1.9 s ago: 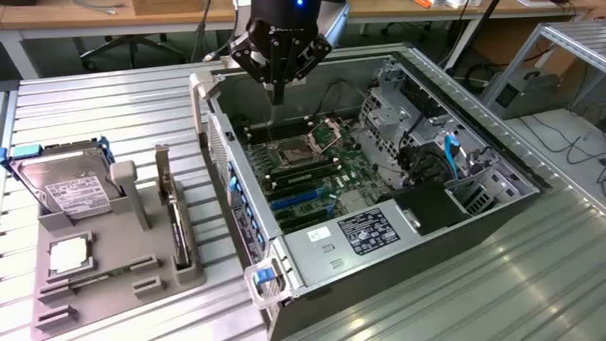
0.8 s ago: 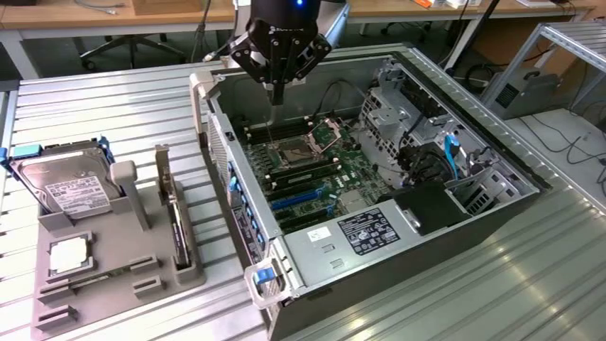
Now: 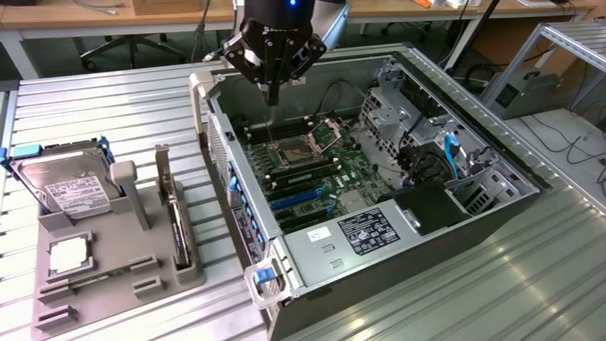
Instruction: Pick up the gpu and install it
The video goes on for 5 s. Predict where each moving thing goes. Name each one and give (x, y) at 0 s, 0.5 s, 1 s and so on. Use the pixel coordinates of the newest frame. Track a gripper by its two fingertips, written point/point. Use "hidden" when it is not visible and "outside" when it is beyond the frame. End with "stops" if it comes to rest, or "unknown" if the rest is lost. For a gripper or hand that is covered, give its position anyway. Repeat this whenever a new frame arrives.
gripper: (270, 102)/(270, 102) (263, 104)/(262, 104) (252, 106)/(252, 106) (243, 107)/(242, 107) (230, 110)/(230, 110) (217, 112)/(216, 112) (206, 114)/(206, 114) (192, 117)/(192, 117) (183, 119)/(182, 119) (175, 120)/(174, 120) (175, 120)/(174, 120)

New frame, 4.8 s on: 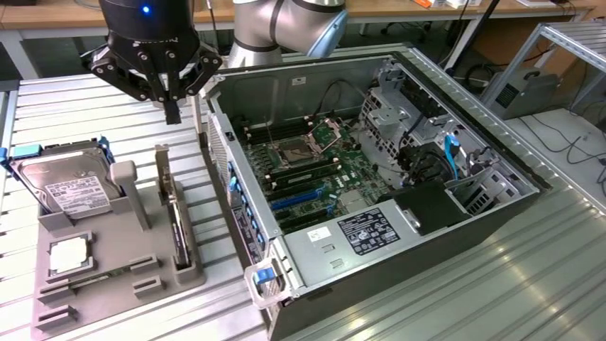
gripper: (175, 120)/(174, 120) (175, 120)/(174, 120) (173, 121)/(172, 121) (166, 122)/(165, 122) (159, 123)/(158, 123) (158, 123)/(158, 123) (158, 123)/(158, 123) (159, 124)/(158, 124) (159, 127)/(159, 127) (160, 130)/(160, 130) (161, 137)/(161, 137)

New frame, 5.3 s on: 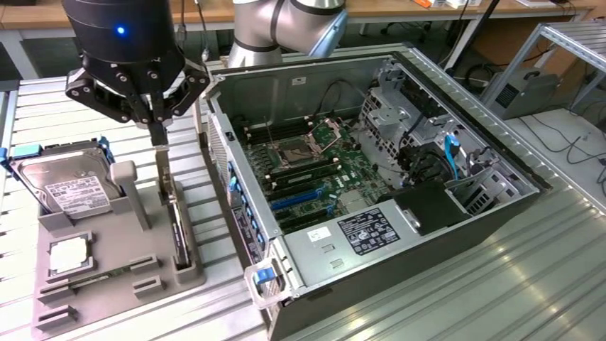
gripper: (161, 140)/(161, 140) (162, 147)/(161, 147) (162, 153)/(162, 153) (162, 158)/(162, 158) (162, 159)/(162, 159) (162, 159)/(162, 159) (161, 160)/(161, 160) stops

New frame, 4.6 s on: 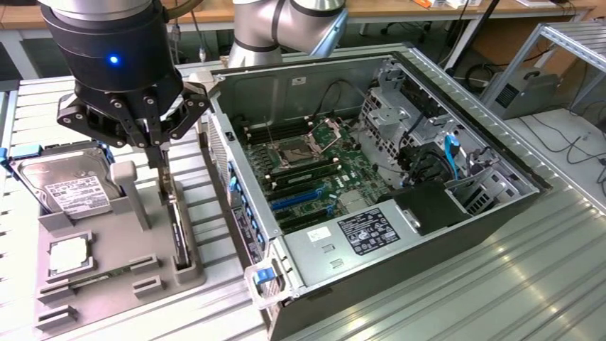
gripper: (159, 163)/(159, 163) (159, 163)/(159, 163) (161, 163)/(157, 163) (172, 160)/(145, 165) (177, 160)/(140, 166) (178, 166)/(143, 172) (179, 170)/(144, 176) (180, 174)/(146, 181) (181, 178)/(147, 185) (182, 182)/(149, 188) (182, 185)/(150, 192)

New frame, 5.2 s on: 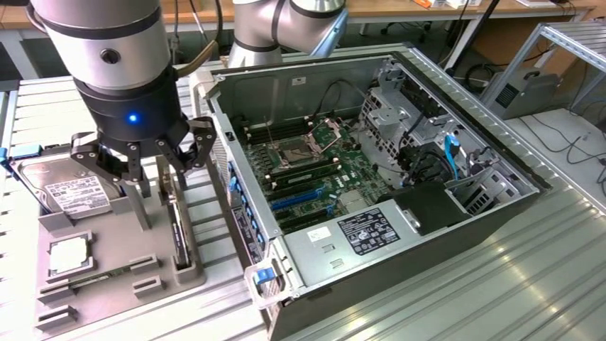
gripper: (183, 186)/(150, 193) (183, 189)/(151, 195) (184, 190)/(152, 196) (184, 189)/(153, 196) (185, 189)/(153, 196) (185, 189)/(153, 196) (185, 190)/(153, 197) (186, 193)/(154, 200) (186, 196)/(155, 202) (187, 199)/(157, 205) (188, 201)/(157, 208)

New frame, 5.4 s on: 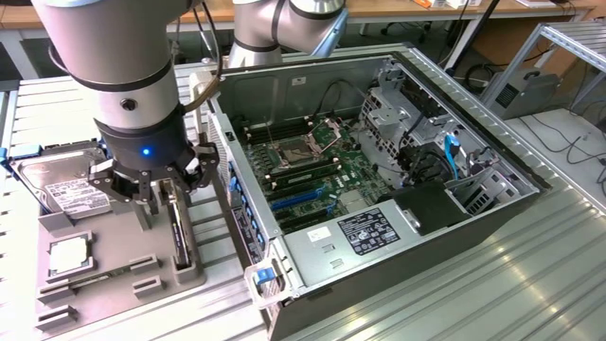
gripper: (188, 203)/(158, 210) (189, 207)/(160, 214) (189, 207)/(160, 214) (189, 208)/(160, 215) (190, 211)/(161, 217) (192, 220)/(164, 227) (191, 222)/(163, 228) (191, 222)/(165, 229) stops

